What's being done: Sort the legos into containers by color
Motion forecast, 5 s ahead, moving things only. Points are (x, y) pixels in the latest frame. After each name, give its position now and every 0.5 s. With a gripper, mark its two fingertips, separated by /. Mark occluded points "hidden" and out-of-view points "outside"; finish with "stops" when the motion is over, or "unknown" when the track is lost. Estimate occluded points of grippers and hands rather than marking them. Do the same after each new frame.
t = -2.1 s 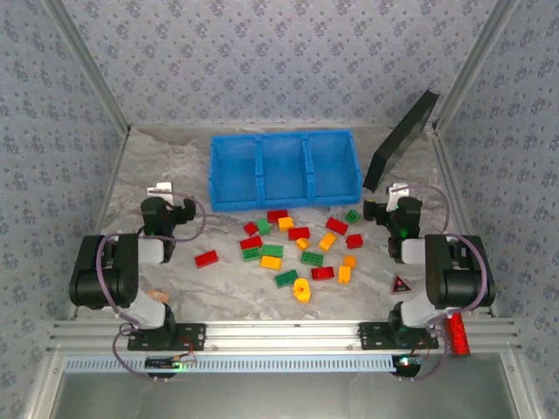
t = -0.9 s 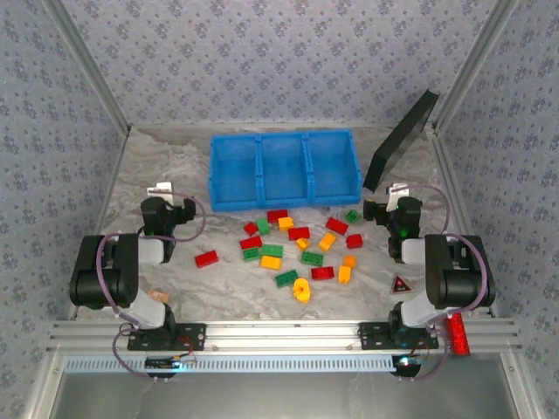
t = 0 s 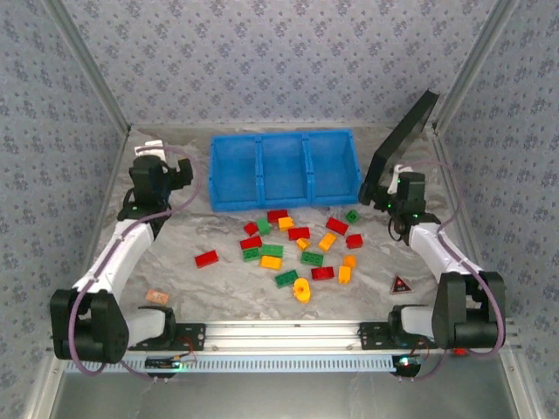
robot's left gripper: (148, 167)/(181, 161) (170, 182)/(203, 181) (172, 183)/(205, 183) (171, 184)/(205, 184) (175, 186)/(209, 187) (177, 202)/(209, 200) (178, 248)/(208, 237) (188, 266)/(216, 254) (190, 265)/(219, 255) (189, 260)/(216, 251) (192, 260)/(212, 253)
robot's right gripper: (366, 188)/(394, 194) (347, 213)/(371, 217) (344, 217)/(363, 219) (350, 217)/(361, 218) (354, 211)/(363, 211) (345, 173)/(354, 173) (326, 174)/(334, 173) (323, 178)/(333, 177) (321, 183)/(336, 180) (321, 176)/(336, 173) (334, 189)/(349, 188)

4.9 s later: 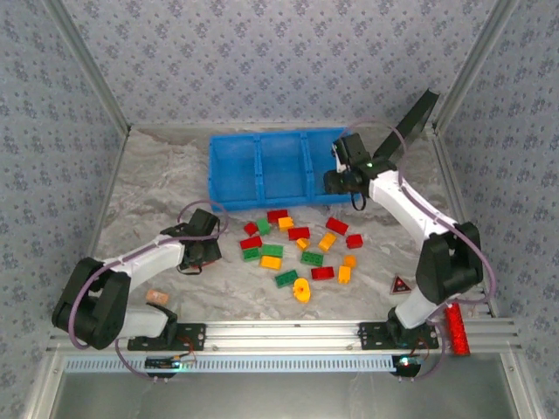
long red brick: (206, 258) (206, 258) hidden hidden (238, 179) (237, 185) (233, 187) stops
robot's left gripper: (192, 260)/(212, 253) (194, 259)/(212, 253) (202, 211)/(221, 205) (217, 172)/(235, 168) (226, 177)/(242, 173) (225, 181)/(244, 176) (228, 179)/(237, 177) (230, 172)/(235, 171) (236, 155)/(236, 155) (234, 140)/(234, 140) (222, 139)/(222, 139)
robot's right gripper: (331, 185)/(346, 183) (343, 226)/(360, 227) (331, 256)/(351, 257) (335, 265)/(355, 267) (333, 266)/(354, 268) (332, 266)/(353, 268) (332, 266)/(351, 268) (332, 266)/(351, 268) (331, 267)/(351, 269) (339, 272)/(353, 274) (342, 266)/(352, 267)

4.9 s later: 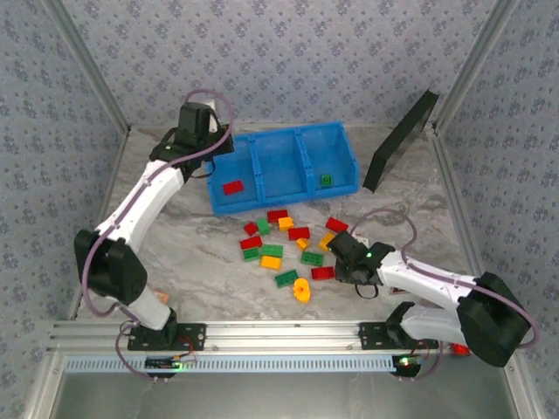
long red brick: (251, 244) (251, 244) (251, 244) (251, 244) (251, 244) hidden hidden hidden (262, 241) stops
robot's left gripper: (227, 137)/(227, 136) (193, 177)/(200, 176) (195, 235)/(211, 232) (209, 259)/(225, 256) (220, 247)/(239, 244) (235, 230)/(252, 234) (238, 235)/(255, 243) (241, 237)/(259, 245) (247, 243)/(265, 251) (253, 246)/(265, 251) (250, 249)/(257, 252)
robot's right gripper: (343, 272)/(353, 273) (308, 195)/(319, 193) (281, 172)/(290, 169) (277, 182)/(288, 178) (276, 185)/(289, 180) (291, 194)/(306, 189) (309, 213)/(325, 207) (311, 217)/(328, 212) (312, 217)/(329, 212) (312, 218)/(329, 213) (328, 232)/(346, 228)

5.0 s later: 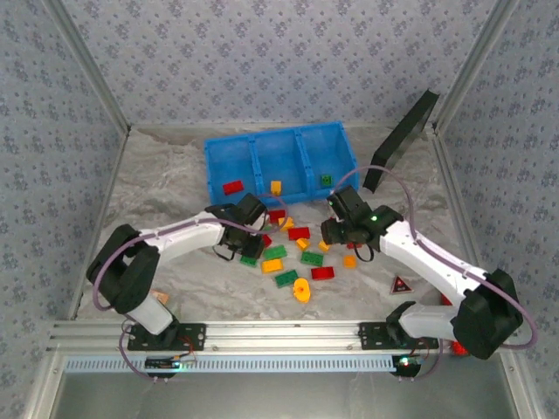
long red brick: (262, 242) (244, 209) (227, 184) (231, 182) (233, 191) stops
small rounded orange brick: (349, 261) (349, 261) hidden (349, 261) hidden hidden hidden hidden (282, 190) (284, 191) (288, 191)
robot's left gripper: (250, 249)/(257, 252) (232, 217)/(239, 219) (217, 193)/(223, 193) (224, 188)/(231, 188) (223, 187)/(236, 188) (221, 180)/(237, 182) (211, 206)/(228, 207) (214, 245)/(231, 246) (226, 258)/(244, 255) (228, 264)/(244, 253) (244, 265)/(259, 252)
robot's right gripper: (329, 232)/(347, 229) (339, 249)/(357, 249) (347, 261)/(365, 266) (343, 258)/(360, 262) (345, 262)/(359, 265) (341, 248)/(350, 249) (300, 184)/(309, 182) (278, 180)/(287, 177) (274, 188)/(284, 184) (273, 188)/(285, 183) (277, 184)/(290, 180)

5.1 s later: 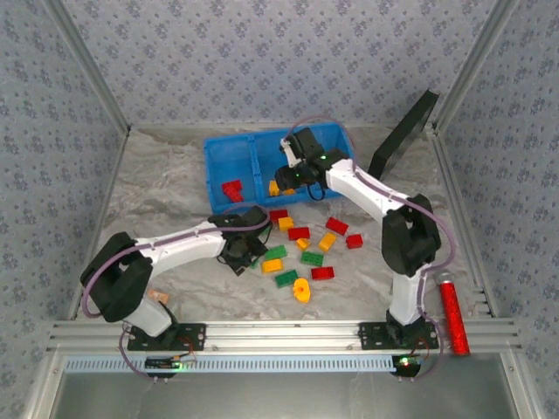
blue three-compartment bin: (281, 168) (281, 168) (281, 168) (281, 168) (281, 168) (279, 166) (279, 166) (277, 166) (272, 171) stops
small square green brick: hidden hidden (325, 181) (325, 181) hidden hidden hidden hidden hidden hidden (313, 183)
yellow brick: (274, 188) (274, 188) (274, 188) hidden hidden hidden hidden (270, 186) (263, 191) stops
long red brick: (233, 195) (233, 195) (233, 195) (233, 195) (233, 195) (232, 194) (232, 194) (230, 193) (222, 191) stops
robot's left gripper: (244, 267)/(259, 254) (244, 272)/(257, 261) (252, 262)/(255, 260) (297, 202)/(304, 202) (322, 174)/(330, 175) (318, 177)/(326, 178) (319, 179)/(332, 179) (317, 188)/(330, 188) (307, 203)/(320, 204) (309, 206)/(321, 210) (315, 230)/(327, 237)
robot's right gripper: (281, 181)/(294, 177) (304, 191)/(318, 188) (322, 206)/(336, 204) (343, 237)/(358, 238) (349, 250)/(367, 253) (351, 248)/(370, 252) (349, 248)/(368, 250) (349, 247)/(369, 250) (349, 245)/(369, 247) (350, 241)/(370, 244) (351, 239)/(371, 242)

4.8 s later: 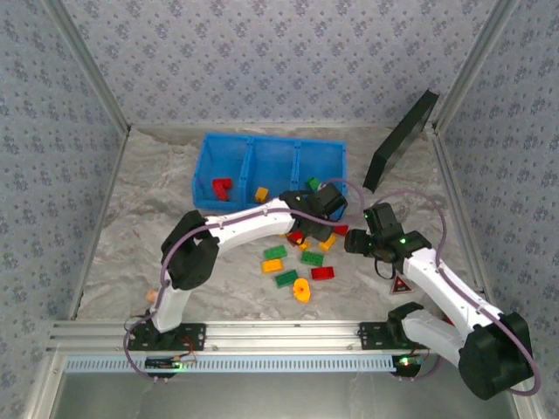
yellow brick: (327, 241) hidden hidden hidden hidden hidden hidden (283, 191) stops
robot's left gripper: (312, 224)/(324, 230) (318, 235)/(330, 242) (321, 242)/(333, 250) (318, 242)/(325, 245) (278, 173)/(286, 174) (268, 183)/(275, 183) (271, 186)/(282, 186) (271, 185)/(285, 185) (265, 171)/(280, 171) (245, 203)/(260, 205) (273, 243)/(284, 255)
robot's right gripper: (351, 241)/(371, 244) (353, 241)/(374, 244) (356, 242)/(378, 246) (354, 246)/(376, 249) (310, 263)/(329, 245) (301, 267)/(312, 243) (307, 267)/(316, 244) (307, 266)/(315, 245) (308, 259)/(311, 251) (309, 234)/(314, 226) (310, 186)/(316, 180)

